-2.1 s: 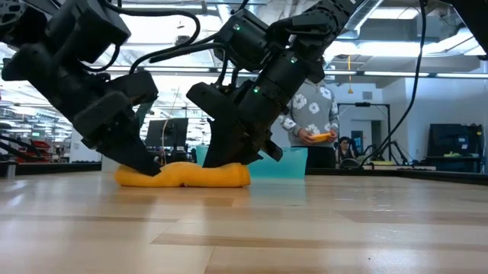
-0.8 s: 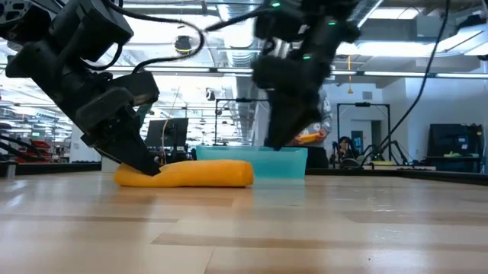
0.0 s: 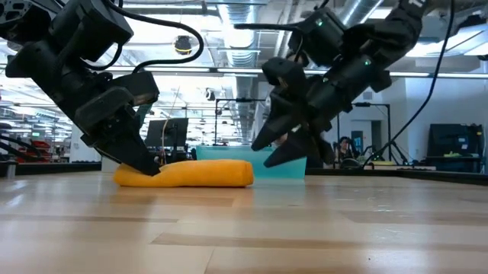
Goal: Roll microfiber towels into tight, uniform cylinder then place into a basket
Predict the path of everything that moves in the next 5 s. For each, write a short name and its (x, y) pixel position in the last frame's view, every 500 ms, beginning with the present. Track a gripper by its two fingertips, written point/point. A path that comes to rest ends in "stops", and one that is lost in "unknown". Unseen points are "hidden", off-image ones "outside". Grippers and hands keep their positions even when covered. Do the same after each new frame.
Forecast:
orange microfiber towel: (185, 174) (185, 174) (185, 174) (186, 174) (193, 173) stops
robot's left gripper: (141, 192)/(141, 192) (141, 191)/(142, 192) (141, 191)/(143, 191) (145, 189)/(146, 189) (162, 180)/(166, 177) (168, 177)/(172, 174) (166, 179)/(168, 176) (134, 132)/(135, 124) (117, 137)/(124, 125) (129, 167)/(143, 153) (143, 187)/(157, 176)
robot's right gripper: (250, 146)/(263, 163) (249, 142)/(265, 168) (233, 155)/(253, 184) (232, 156)/(251, 182) (235, 160)/(256, 187) (237, 170)/(254, 191) (239, 186)/(241, 188) (240, 188)/(242, 189) (239, 186)/(240, 188) (235, 183)/(237, 185) (236, 185)/(237, 186)

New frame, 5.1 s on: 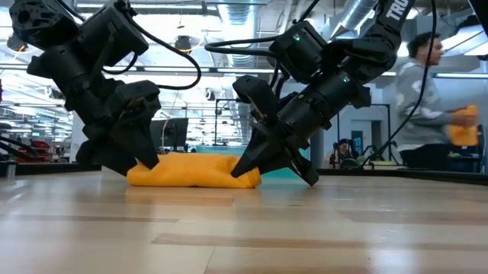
orange microfiber towel: (194, 170) (198, 170) (224, 140) (242, 124) (251, 135) (254, 142) (259, 152) (264, 163) (265, 163) (269, 164) (269, 164)
translucent teal basket: (252, 162) (252, 162) (252, 162) (252, 162) (252, 162) (252, 162) (255, 162) (260, 162) (264, 162) stops
robot's left gripper: (144, 187)/(157, 176) (159, 176)/(160, 176) (199, 147)/(199, 147) (221, 113)/(221, 112) (224, 140)/(225, 140) (222, 143)/(223, 143) (217, 151)/(218, 151) (214, 150)/(219, 149) (213, 101)/(217, 101) (199, 80)/(204, 79) (194, 83)/(199, 82)
robot's right gripper: (236, 185)/(237, 186) (237, 185)/(238, 185) (243, 150)/(244, 151) (261, 129)/(261, 130) (272, 139)/(273, 140) (281, 147)/(281, 147) (279, 161)/(279, 161) (287, 165)/(288, 165) (284, 163)/(290, 166) (290, 152)/(302, 156) (284, 134)/(294, 137)

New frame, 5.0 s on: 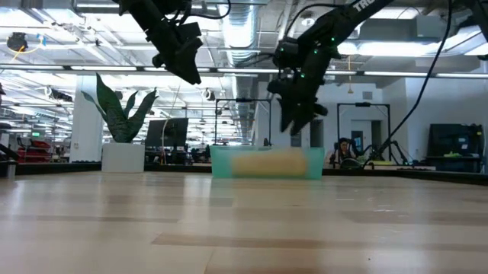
robot's left gripper: (194, 83)/(199, 82) (193, 84)/(197, 84) (186, 78)/(191, 78) (168, 75)/(171, 72) (150, 69)/(147, 64) (130, 44)/(123, 38) (123, 32)/(122, 31) (123, 32)/(123, 31) (124, 61)/(123, 61) stops
robot's right gripper: (284, 134)/(294, 137) (284, 163)/(294, 164) (286, 146)/(297, 149) (294, 97)/(299, 101) (311, 78)/(311, 83) (319, 83)/(320, 88) (333, 99)/(333, 105) (351, 100)/(348, 108) (348, 100)/(349, 107) (352, 114)/(354, 123) (353, 118)/(355, 127)

